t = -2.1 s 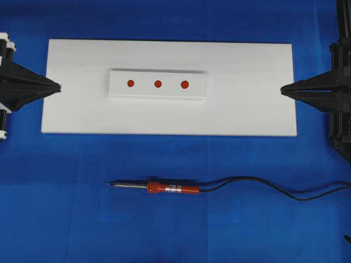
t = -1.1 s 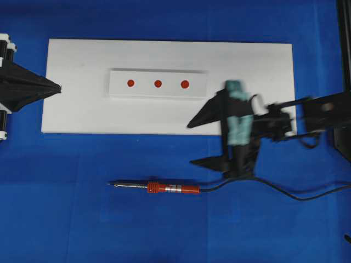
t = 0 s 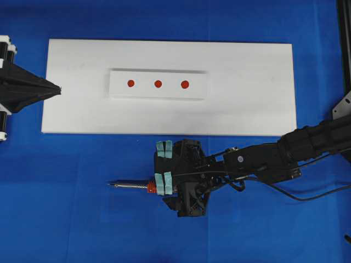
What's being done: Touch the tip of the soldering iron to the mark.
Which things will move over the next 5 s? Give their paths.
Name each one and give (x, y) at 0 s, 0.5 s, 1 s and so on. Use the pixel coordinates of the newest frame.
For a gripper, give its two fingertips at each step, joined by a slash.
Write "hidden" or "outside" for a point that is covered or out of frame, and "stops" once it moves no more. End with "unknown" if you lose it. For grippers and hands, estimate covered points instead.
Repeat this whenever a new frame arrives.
red-handled soldering iron: (155, 187) (155, 186) (156, 185) (156, 181) (157, 176) (162, 120) (168, 81) (172, 62) (182, 75) (182, 74) (179, 76)
robot's right gripper: (163, 205)/(165, 173) (164, 194)/(165, 190) (163, 195)/(163, 190) (169, 184)/(169, 178) (169, 180)/(169, 174) (170, 121)/(171, 116) (175, 67)/(176, 62) (180, 65)/(181, 60) (197, 75)/(198, 70) stops

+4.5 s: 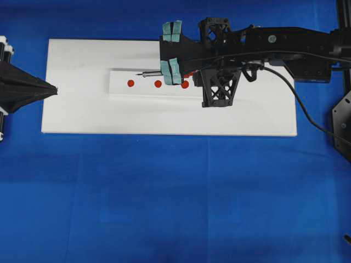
red-handled soldering iron: (182, 74) (179, 76) (177, 79) (176, 80) (175, 81) (175, 81) (174, 81) (174, 82) (175, 78) (177, 59) (188, 63)
robot's right gripper: (198, 75)/(198, 70) (195, 75)/(196, 70) (188, 81)/(188, 76) (184, 81)/(184, 77) (184, 79)/(185, 75) (184, 82)/(184, 77) (184, 82)/(184, 77) (184, 82)/(184, 78) (184, 82)/(184, 77) (187, 62)/(188, 57) (197, 65)/(198, 59)

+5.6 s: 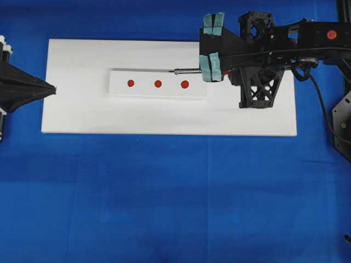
red-handled soldering iron: (220, 71) (216, 72) (206, 79) (203, 83) (203, 82) (203, 82) (203, 83) (203, 84) (202, 83) (211, 64) (220, 61)
robot's right gripper: (231, 74)/(231, 69) (226, 75)/(227, 69) (213, 83)/(213, 78) (211, 86)/(211, 81) (212, 85)/(213, 81) (212, 85)/(213, 81) (212, 86)/(213, 81) (212, 86)/(213, 82) (211, 86)/(212, 81) (219, 64)/(219, 58) (224, 64)/(225, 59)

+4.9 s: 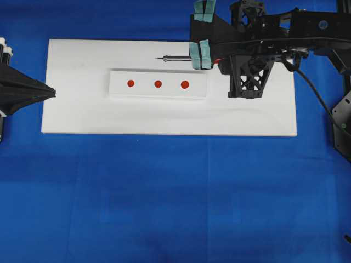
red-handled soldering iron: (214, 59) (243, 68) (239, 74) (235, 79) (231, 84) (231, 84) (231, 84) (230, 84) (230, 84) (230, 84) (236, 77)
robot's right gripper: (220, 63)/(221, 58) (249, 72)/(249, 67) (254, 76)/(255, 70) (243, 85)/(243, 80) (238, 87)/(238, 82) (238, 87)/(239, 83) (238, 87)/(239, 83) (238, 87)/(239, 83) (238, 87)/(239, 83) (239, 87)/(239, 83) (243, 81)/(244, 77)

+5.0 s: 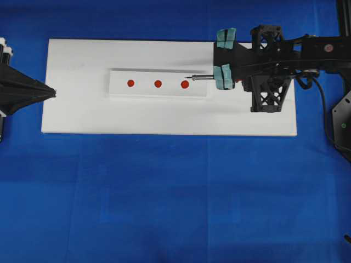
red-handled soldering iron: (236, 77) (245, 64) (243, 67) (243, 114) (242, 160) (217, 170) (186, 170) (155, 171) (155, 179) (155, 188) (153, 188)
robot's right gripper: (243, 81)/(244, 77) (252, 67)/(253, 62) (251, 72)/(252, 67) (252, 135)/(253, 130) (251, 173)/(252, 167) (231, 173)/(232, 168) (179, 177)/(180, 171) (162, 177)/(163, 171) (159, 189)/(159, 183) (163, 191)/(163, 187) (161, 192)/(161, 187)

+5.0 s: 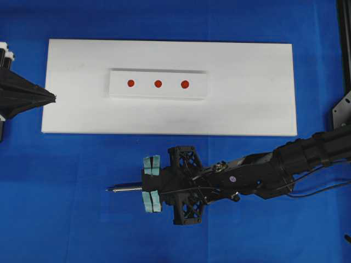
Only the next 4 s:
robot's right gripper: (161, 192)/(161, 187) (161, 192)/(161, 187) (161, 206)/(163, 172) (163, 199)/(167, 163) (173, 195)/(178, 155) (165, 145)/(173, 107) (165, 116)/(175, 78) (220, 106)/(229, 67) (283, 99)/(290, 58)

